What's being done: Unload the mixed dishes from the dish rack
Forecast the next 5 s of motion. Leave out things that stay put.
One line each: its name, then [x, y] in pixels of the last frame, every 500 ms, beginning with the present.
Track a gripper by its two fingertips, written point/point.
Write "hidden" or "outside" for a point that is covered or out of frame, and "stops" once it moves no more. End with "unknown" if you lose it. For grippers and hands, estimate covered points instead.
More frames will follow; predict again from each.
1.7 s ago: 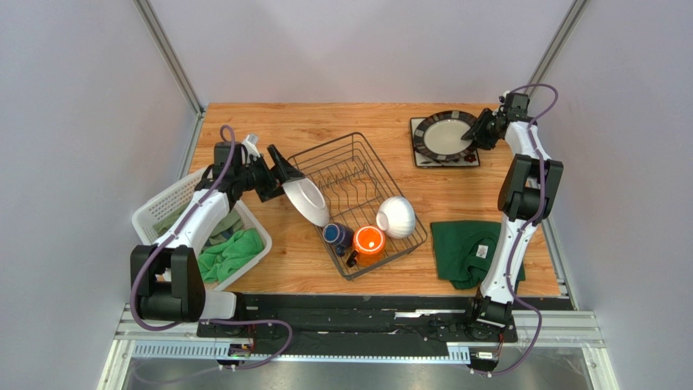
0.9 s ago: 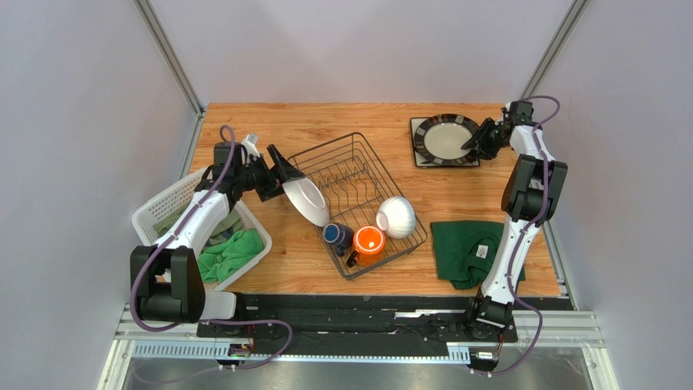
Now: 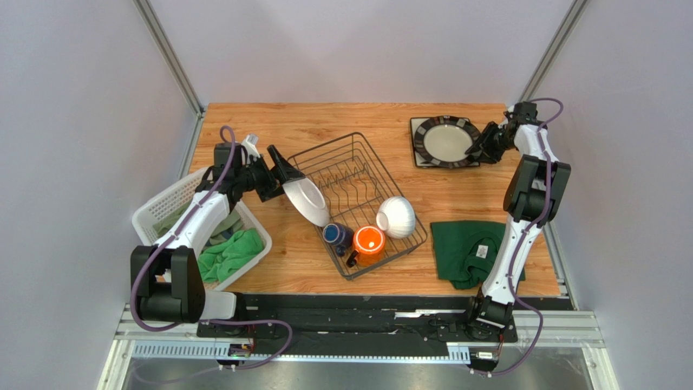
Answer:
white plate with green lettered rim: [306, 200] [306, 200] [306, 200] [306, 200] [306, 200] [306, 198] [306, 197] [304, 193] [303, 193] [302, 191] [298, 183]
robot's left gripper: [287, 189]/[304, 175] [288, 189]/[304, 175] [288, 189]/[304, 175] [288, 189]/[304, 175] [290, 187]/[301, 177] [293, 184]/[299, 178] [296, 181]/[298, 179] stops
robot's right gripper: [468, 153]/[475, 160] [473, 152]/[481, 158] [469, 149]/[477, 155] [466, 146]/[475, 152] [467, 148]/[475, 153] [468, 148]/[475, 152] [469, 147]/[475, 151] [470, 150]/[475, 153] [471, 151]/[475, 153] [473, 146]/[479, 150] [474, 137]/[482, 141]

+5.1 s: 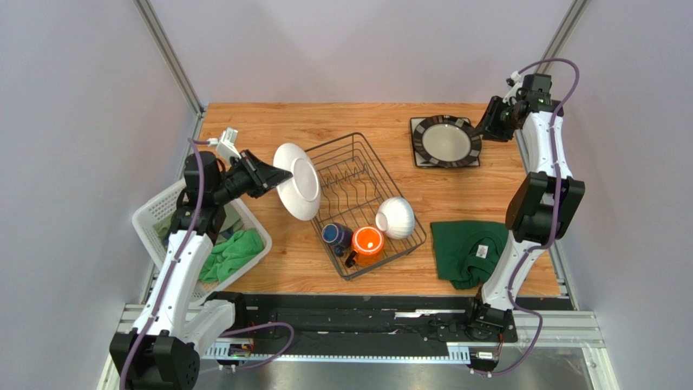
white plate with green lettered rim: [297, 181] [293, 162] [313, 153] [331, 159] [338, 151] [343, 151] [347, 153] [348, 152] [348, 153] [356, 149] [387, 129]
robot's left gripper: [290, 174]/[291, 173] [287, 162]/[288, 162] [307, 174]/[308, 175] [334, 183]/[335, 184] [346, 175]/[346, 176] [349, 179]/[349, 180] [351, 179]/[351, 180] [353, 178]/[353, 179] [353, 181]/[353, 182] [346, 176]/[349, 187] [330, 173]/[338, 192]
robot's right gripper: [474, 133]/[482, 137] [453, 121]/[462, 121] [433, 115]/[440, 115] [407, 122]/[415, 123] [383, 137]/[390, 139] [377, 138]/[385, 140] [374, 139]/[380, 141] [368, 144]/[372, 144] [370, 148]/[370, 148] [377, 143]/[378, 143] [402, 129]/[402, 129]

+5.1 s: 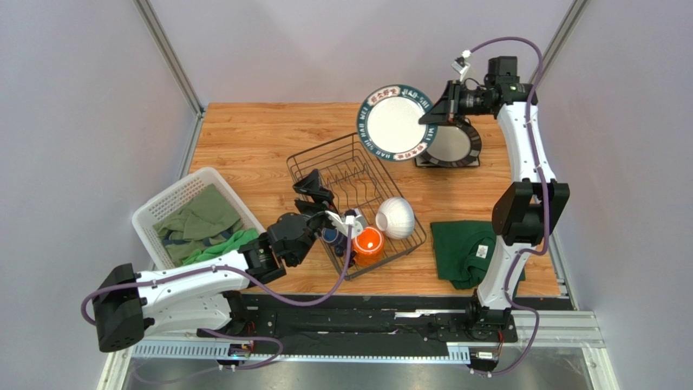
white plate with green lettered rim: [397, 122] [433, 118] [449, 133] [448, 139] stops
robot's left gripper: [318, 170]/[329, 189] [293, 162]/[309, 181] [290, 164]/[307, 183] [292, 165]/[308, 184] [293, 166]/[309, 184] [295, 166]/[310, 185] [294, 168]/[309, 187] [293, 169]/[309, 187] [292, 170]/[308, 189] [292, 171]/[307, 189] [301, 185]/[313, 207]
robot's right gripper: [420, 121]/[420, 121] [455, 121]/[455, 122] [471, 138]/[471, 138] [469, 143]/[469, 143] [469, 143]/[470, 144] [468, 142]/[471, 145] [467, 143]/[473, 147] [470, 144]/[476, 148] [472, 144]/[479, 149] [473, 145]/[480, 149] [482, 132]/[491, 136]

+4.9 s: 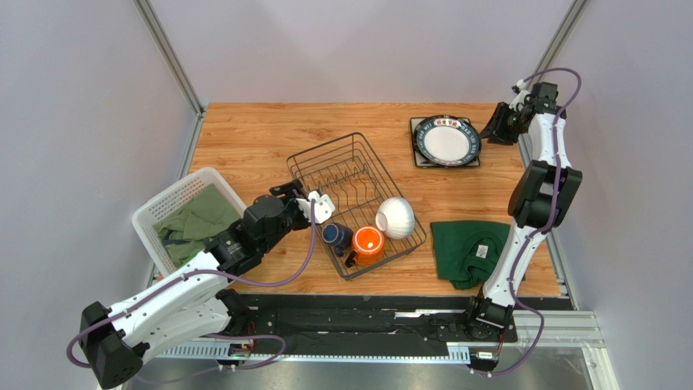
dark blue mug: [338, 236] [338, 236] [338, 236] [338, 236] [338, 236] [338, 236] [338, 235] [338, 230] [335, 211] [336, 190] [352, 185]
robot's left gripper: [297, 180]/[311, 201] [317, 202]/[325, 234] [334, 214]/[340, 245] [336, 216]/[344, 245] [332, 220]/[341, 247] [332, 223]/[340, 248] [332, 225]/[339, 245] [332, 217]/[339, 238] [321, 194]/[331, 217] [325, 179]/[336, 204] [342, 173]/[351, 198]
robot's right gripper: [480, 137]/[488, 141] [476, 132]/[493, 136] [458, 140]/[475, 142] [455, 144]/[472, 146] [455, 145]/[472, 147] [455, 146]/[472, 148] [455, 146]/[471, 148] [455, 146]/[471, 148] [444, 146]/[456, 148] [420, 146]/[425, 145] [391, 165]/[393, 160]

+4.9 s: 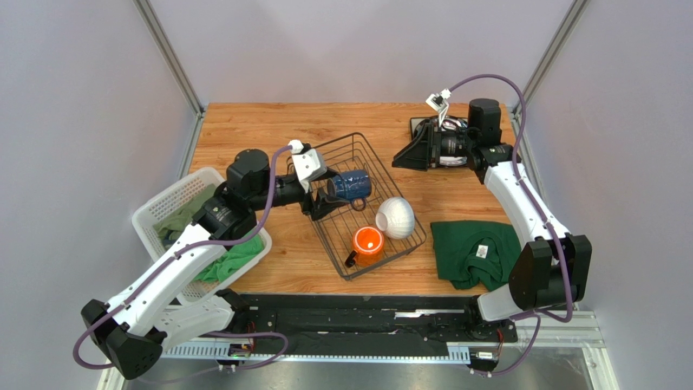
dark blue mug: [351, 186] [358, 179] [362, 183] [364, 185] [363, 186] [362, 188] [371, 181] [396, 156] [448, 163] [479, 176] [492, 184]
robot's left gripper: [340, 175]/[349, 200] [348, 168]/[356, 191] [353, 175]/[359, 198] [357, 174]/[361, 197] [356, 176]/[360, 198] [350, 176]/[356, 203] [340, 176]/[348, 205] [326, 178]/[338, 207] [322, 188]/[334, 214] stops
robot's right gripper: [392, 163]/[394, 158] [383, 175]/[382, 168] [371, 184]/[370, 176] [363, 190]/[362, 183] [362, 187]/[362, 185] [361, 188]/[361, 186] [366, 186]/[366, 184] [401, 152]/[403, 151] [456, 163]/[458, 162] [491, 179]/[493, 179] [500, 191]/[503, 191]

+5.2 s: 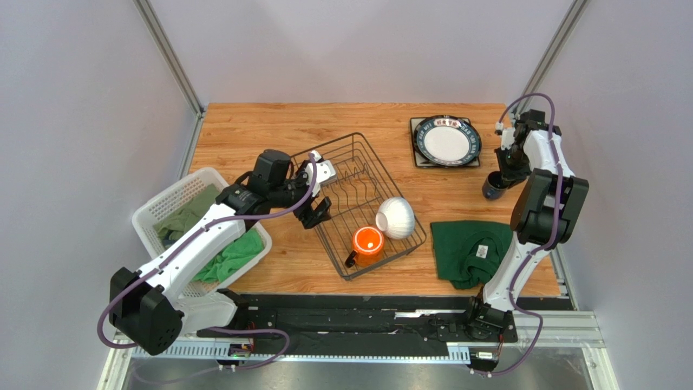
robot's left gripper: [319, 193]/[331, 216] [319, 194]/[331, 217] [320, 195]/[331, 218] [321, 196]/[332, 219] [324, 195]/[335, 218] [344, 207]/[352, 235] [343, 225]/[352, 253] [343, 229]/[353, 255] [345, 235]/[355, 260] [349, 243]/[359, 266] [349, 243]/[357, 260]
robot's right gripper: [504, 187]/[506, 187] [507, 184]/[510, 184] [508, 185]/[511, 184] [501, 185]/[520, 183] [507, 167]/[530, 166] [498, 163]/[525, 159] [486, 172]/[513, 167] [483, 179]/[509, 175] [478, 183]/[502, 180] [473, 184]/[496, 181] [470, 187]/[492, 184]

